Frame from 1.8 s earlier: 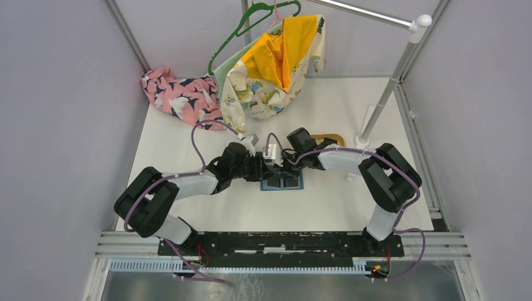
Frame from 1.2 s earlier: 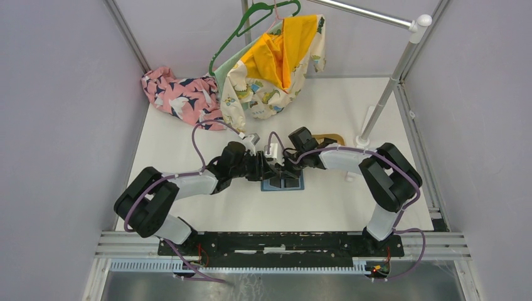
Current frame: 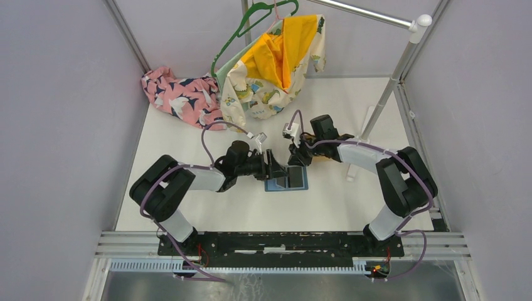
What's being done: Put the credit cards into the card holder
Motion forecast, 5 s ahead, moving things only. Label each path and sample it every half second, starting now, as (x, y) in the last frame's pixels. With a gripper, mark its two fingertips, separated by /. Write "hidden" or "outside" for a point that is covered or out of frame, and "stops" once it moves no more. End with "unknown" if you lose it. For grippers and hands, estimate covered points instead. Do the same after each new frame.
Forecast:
robot's left gripper: (280, 175)/(288, 174) (289, 175)/(298, 175) (285, 177)/(296, 177) (264, 166)/(278, 167) (261, 164)/(278, 166) (273, 160)/(287, 162) (283, 154)/(295, 155) (285, 155)/(295, 156) (286, 153)/(296, 154) (287, 154)/(296, 154) (283, 152)/(292, 153)
robot's right gripper: (288, 163)/(289, 160) (294, 158)/(295, 155) (297, 154)/(297, 152) (302, 151)/(304, 146) (306, 147)/(314, 143) (306, 145)/(314, 144) (303, 145)/(309, 145) (299, 144)/(302, 144) (297, 149)/(300, 150) stops

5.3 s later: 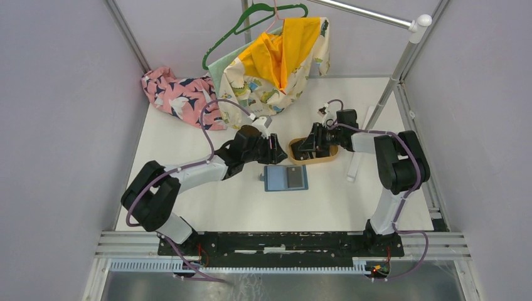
silver credit card: hidden hidden hidden (312, 150) (312, 149) (312, 149) (312, 148) (312, 147) (313, 145) (314, 140) (306, 145)
robot's right gripper: (300, 148)/(303, 149) (296, 150)/(301, 150) (298, 152)/(298, 152) (303, 151)/(304, 151) (304, 150)/(305, 150) (306, 149)/(307, 149) (308, 148)/(309, 148) (310, 147)/(310, 147) (317, 141)/(317, 141) (319, 136)/(319, 136) (309, 141)/(309, 141)

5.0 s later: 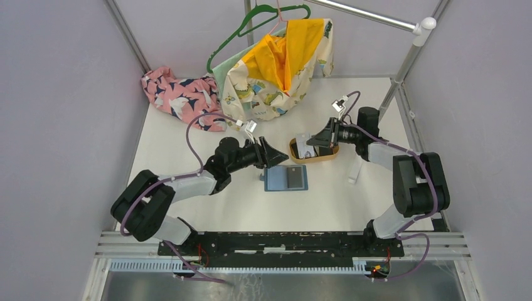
silver credit card: (305, 146) (292, 155) (287, 159) (282, 169) (279, 176) (279, 177) (279, 176) (280, 174) (281, 177) stops
robot's left gripper: (280, 155)/(288, 156) (286, 154)/(289, 154) (283, 158)/(283, 158) (278, 172)/(278, 172) (277, 175)/(277, 175) (276, 176)/(276, 176) (277, 174)/(277, 174) (277, 172)/(277, 172) (278, 175)/(278, 175) stops
robot's right gripper: (307, 142)/(307, 142) (293, 152)/(293, 152) (293, 151)/(293, 146) (307, 184)/(304, 173) (304, 190)/(300, 182) (305, 191)/(301, 184) (306, 191)/(303, 185) stops

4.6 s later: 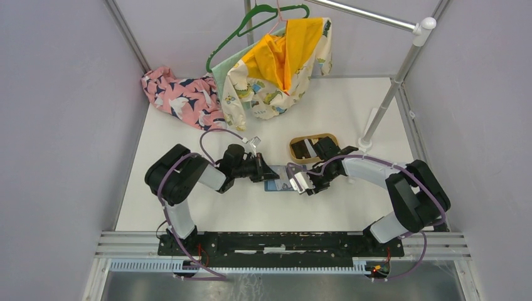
silver credit card: (282, 178) (283, 178) (284, 177) (286, 177) (287, 177) hidden hidden hidden hidden (292, 176) (289, 175)
robot's left gripper: (279, 177)/(279, 177) (280, 177)/(280, 177) (281, 177)/(281, 177) (283, 176)/(283, 176) (284, 176)/(284, 176) (284, 176)/(284, 176) (284, 176)/(284, 176) (284, 177)/(285, 176) (284, 175)/(287, 174) (279, 173)/(286, 171) (272, 157)/(275, 157)
robot's right gripper: (309, 192)/(305, 186) (309, 191)/(305, 185) (308, 191)/(305, 185) (308, 190)/(305, 184) (303, 190)/(300, 185) (269, 180)/(269, 179) (273, 182)/(273, 181) (278, 180)/(278, 179) (286, 178)/(286, 177) (295, 175)/(294, 172) (315, 173)/(315, 162)

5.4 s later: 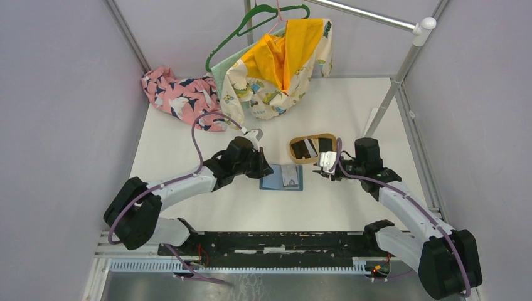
robot's left gripper: (272, 170)/(272, 170) (272, 173)/(272, 173) (282, 170)/(282, 170) (285, 172)/(285, 172) (280, 176)/(280, 176) (285, 175)/(285, 175) (277, 179)/(277, 179) (274, 182)/(275, 182) (275, 185)/(276, 185) (271, 196)/(271, 196) (277, 204)/(277, 204)
robot's right gripper: (313, 170)/(313, 165) (309, 177)/(309, 175) (307, 176)/(307, 174) (304, 174)/(304, 171) (305, 174)/(305, 172) (303, 176)/(303, 173) (304, 172)/(304, 168) (294, 164)/(294, 162) (295, 166)/(295, 165) (294, 171)/(294, 171) (295, 174)/(295, 173)

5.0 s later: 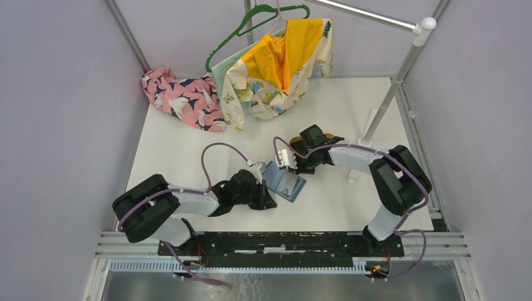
silver credit card: (288, 184) (289, 184) (292, 183) (290, 184) (287, 185) (290, 185) (296, 181) stops
robot's left gripper: (276, 204)/(276, 204) (286, 200)/(286, 200) (288, 198)/(288, 198) (285, 179)/(285, 179) (283, 174)/(283, 174) (288, 178)/(288, 178) (291, 178)/(291, 178) (286, 180)/(286, 180) (263, 159)/(272, 162) (244, 159)/(265, 162) (265, 158)/(279, 160)
robot's right gripper: (295, 173)/(295, 172) (296, 178)/(296, 177) (303, 172)/(303, 170) (311, 194)/(310, 193) (307, 194)/(307, 194) (306, 185)/(306, 185) (309, 179)/(309, 178) (312, 177)/(312, 174) (312, 165)/(314, 142) (299, 150)/(310, 134) (302, 144)/(313, 138)

